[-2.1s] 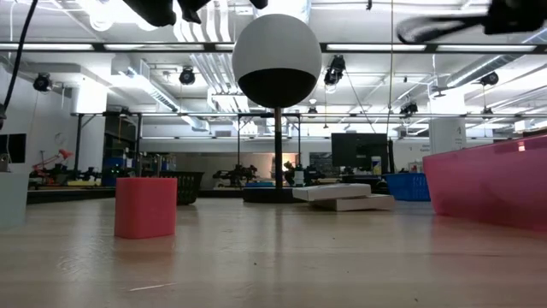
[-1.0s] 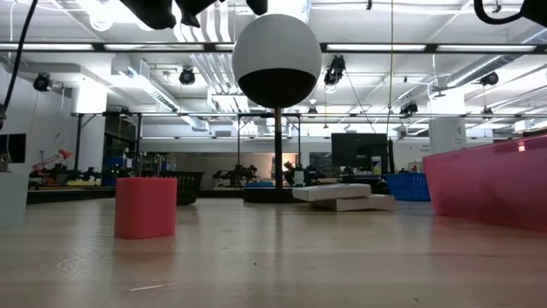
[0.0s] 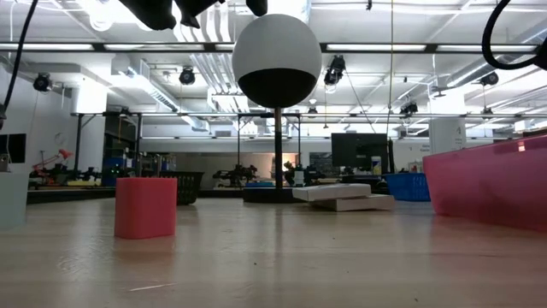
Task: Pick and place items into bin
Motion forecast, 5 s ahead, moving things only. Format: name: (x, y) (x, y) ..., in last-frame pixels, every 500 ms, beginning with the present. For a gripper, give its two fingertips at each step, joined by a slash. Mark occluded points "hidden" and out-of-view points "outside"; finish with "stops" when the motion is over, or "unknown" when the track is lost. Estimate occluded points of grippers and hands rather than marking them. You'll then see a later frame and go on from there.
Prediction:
robot's left gripper: outside outside outside outside outside outside outside outside outside (194, 11)/outside (131, 86)/(151, 72)
robot's right gripper: outside outside outside outside outside/(413, 14) outside outside outside outside outside/(352, 10) (350, 19)/(351, 29)

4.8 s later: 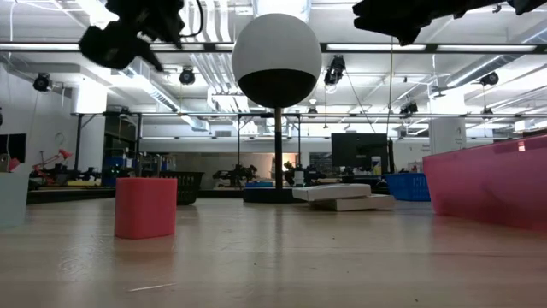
pale gray-green block: (10, 200) (10, 200) (10, 200) (10, 200) (11, 200) (12, 200) (13, 201) (59, 181) (136, 133) (189, 104) (169, 127)
robot's left gripper: (163, 65)/(178, 47) (84, 100)/(110, 91) outside/(32, 130) outside/(6, 165) outside/(9, 174) outside/(12, 187) outside (23, 205)/(40, 200) (148, 140)/(161, 131) (197, 108)/(206, 100) (169, 141)/(179, 137)
robot's right gripper: (351, 14)/(352, 24) (349, 22)/(351, 32) stops

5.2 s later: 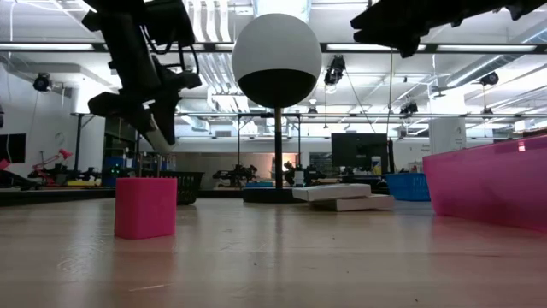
pale gray-green block: (159, 138) (151, 153) (150, 156) hidden hidden hidden hidden hidden hidden hidden hidden
robot's left gripper: (163, 144)/(172, 141) (156, 163)/(168, 160) (156, 164)/(168, 162) (154, 165)/(170, 162) (162, 157)/(178, 152) (236, 104)/(247, 88) outside (271, 12)/outside (269, 1)/outside (216, 67)/(234, 33) (129, 125)/(152, 105)
robot's right gripper: (349, 27)/(351, 38) (350, 33)/(353, 45) (350, 33)/(353, 45) (350, 33)/(353, 45) (350, 33)/(353, 45) (351, 34)/(353, 45) (351, 34)/(353, 45) (350, 33)/(353, 46) (363, 68)/(367, 80) stops

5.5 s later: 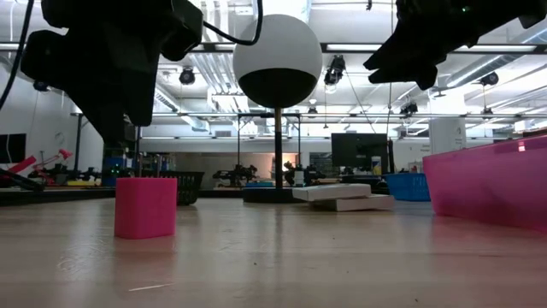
pink rounded block: (145, 208) (145, 208) (145, 208) (145, 208) (146, 207) (160, 189) (213, 89) (215, 62) (182, 102) (161, 137) (159, 157)
robot's left gripper: (117, 138)/(139, 119) (115, 165)/(150, 136) (128, 183)/(163, 155) (130, 224)/(167, 202) (129, 226)/(164, 207) (140, 218)/(161, 205) (229, 88)/(244, 69) (220, 38)/(229, 23) (181, 107)/(193, 98) (162, 139)/(175, 133) (160, 166)/(174, 162)

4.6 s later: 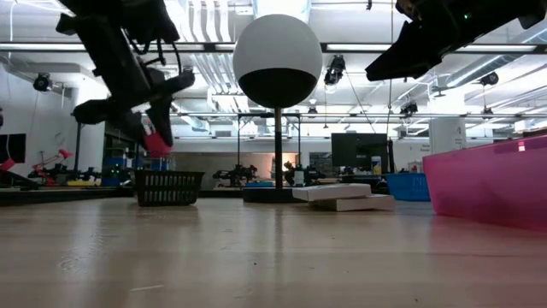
pink rounded block: (157, 144) (159, 161) (161, 178) (162, 192) stops
robot's left gripper: (158, 146)/(171, 141) (159, 170)/(172, 167) (153, 176)/(172, 173) (162, 162)/(188, 156) (253, 32)/(258, 1) outside outside outside outside outside outside
robot's right gripper: (365, 74)/(366, 79) (365, 74)/(366, 79) (365, 74)/(366, 79) (365, 74)/(366, 79) (365, 74)/(366, 79) (365, 74)/(365, 79) (352, 44)/(354, 52) (325, 26)/(329, 36) (302, 71)/(307, 75) (290, 131)/(299, 128) (308, 190)/(305, 175)

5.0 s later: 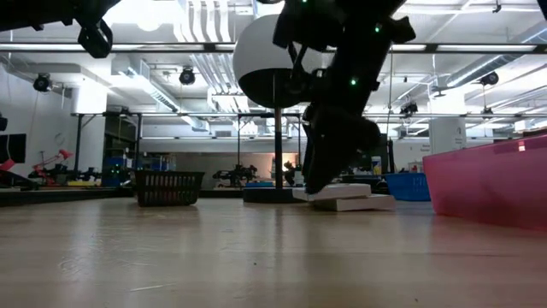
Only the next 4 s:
flat white printed box: (332, 192) (313, 195) (304, 197) (302, 197) (303, 197) (303, 178) (303, 160) (311, 140) (353, 115)
robot's right gripper: (308, 190)/(305, 175) (314, 214)/(309, 191) (313, 208)/(309, 184) (312, 212)/(308, 192) (311, 206)/(309, 198) (298, 173)/(298, 168) (284, 147)/(284, 146) (316, 117)/(316, 116) (353, 84)/(354, 84)

